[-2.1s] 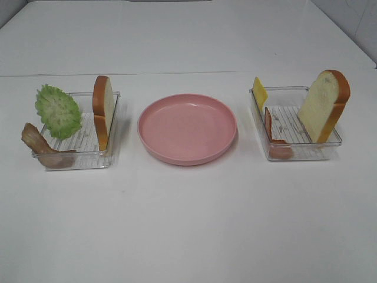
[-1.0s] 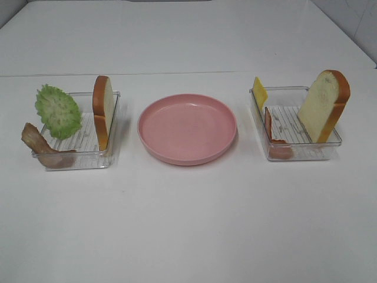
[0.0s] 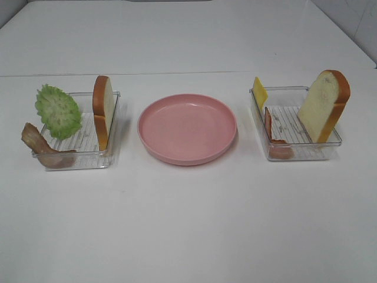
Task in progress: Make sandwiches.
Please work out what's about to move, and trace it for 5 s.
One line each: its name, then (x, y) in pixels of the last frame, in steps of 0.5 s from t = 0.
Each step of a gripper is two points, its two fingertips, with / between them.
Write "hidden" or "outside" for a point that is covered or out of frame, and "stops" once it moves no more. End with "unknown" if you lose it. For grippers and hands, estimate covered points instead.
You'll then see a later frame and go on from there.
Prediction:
white bread slice: (103, 112) (103, 112) (103, 112) (103, 112) (103, 112) (103, 112) (103, 112) (103, 112) (103, 113) (128, 70) (175, 83)
left gripper: outside outside outside outside (43, 61)/(89, 65) (64, 78)/(108, 81) (81, 96)/(123, 100) (93, 105)/(113, 107) (95, 101)/(110, 104) (113, 54)/(129, 57) (158, 70)/(172, 70)

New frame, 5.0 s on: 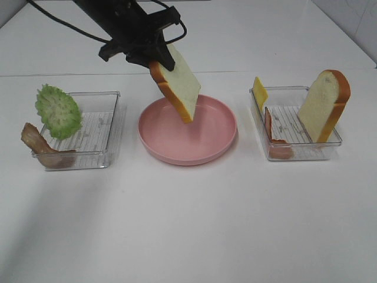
white bread slice: (175, 83) (191, 104) (200, 115) (197, 120) (192, 124) (187, 130) stops
left gripper: (158, 70)/(172, 70) (174, 94)/(188, 92) (181, 105)/(195, 103) (171, 109)/(198, 100) (158, 97)/(191, 87) (131, 68)/(168, 63) (84, 36)/(123, 35) (38, 38)/(78, 38) (26, 79)/(66, 78) (35, 101)/(71, 101) (41, 98)/(66, 100)

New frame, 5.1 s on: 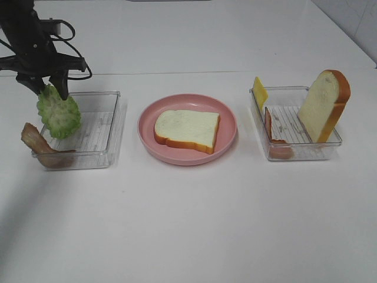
green lettuce leaf: (59, 112) (64, 111) (93, 103) (160, 85) (198, 86) (193, 117) (183, 125) stops
left gripper: (42, 97)/(65, 100) (55, 95)/(65, 98) (87, 87)/(93, 89) (151, 71)/(158, 72) (188, 73)/(195, 73) (184, 102)/(189, 104) (171, 110)/(181, 111) (149, 101)/(176, 105) (103, 92)/(138, 97) (52, 83)/(92, 88) (7, 85)/(46, 89)

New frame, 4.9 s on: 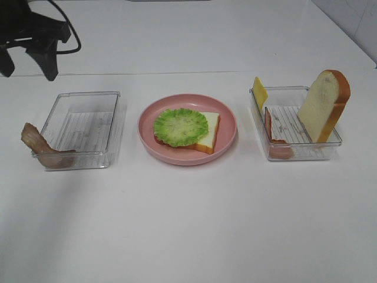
brown bacon strip: (46, 150) (46, 150) (46, 150) (46, 150) (46, 150) (47, 150) (48, 150) (89, 114) (130, 78) (172, 61) (213, 83)
left gripper: (8, 76)/(51, 80) (0, 136)/(15, 139) (1, 142)/(37, 141) (12, 142)/(48, 140) (23, 140)/(45, 138) (29, 136)/(43, 136) (35, 132)/(41, 134) (78, 97)/(84, 97) (120, 62)/(126, 60) (162, 47)/(169, 43) (204, 71)/(210, 66)

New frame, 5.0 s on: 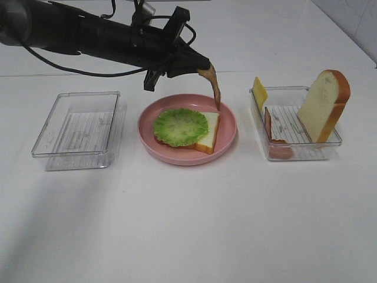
brown bacon strip: (213, 83) (190, 113) (184, 120) (182, 122) stops
left gripper: (204, 71)/(210, 66) (173, 100)/(179, 96) (161, 109)/(177, 97) (117, 83)/(145, 75) (57, 46)/(89, 42) (0, 12)/(18, 8) outside outside outside outside outside

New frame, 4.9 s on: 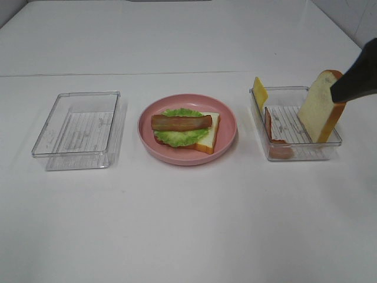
pinkish bacon strip: (275, 137) (275, 137) (275, 137) (275, 137) (275, 137) (278, 132) (273, 107) (217, 65) (145, 96) (163, 109) (171, 115)
right gripper: (333, 97)/(376, 109) (303, 76)/(343, 86) (265, 96)/(302, 96) (264, 111)/(293, 111) (264, 126)/(283, 126) (269, 118)/(279, 117) (274, 94)/(278, 94) (221, 48)/(225, 51) (148, 75)/(152, 78) (173, 95)/(177, 96) (186, 104)/(190, 104)

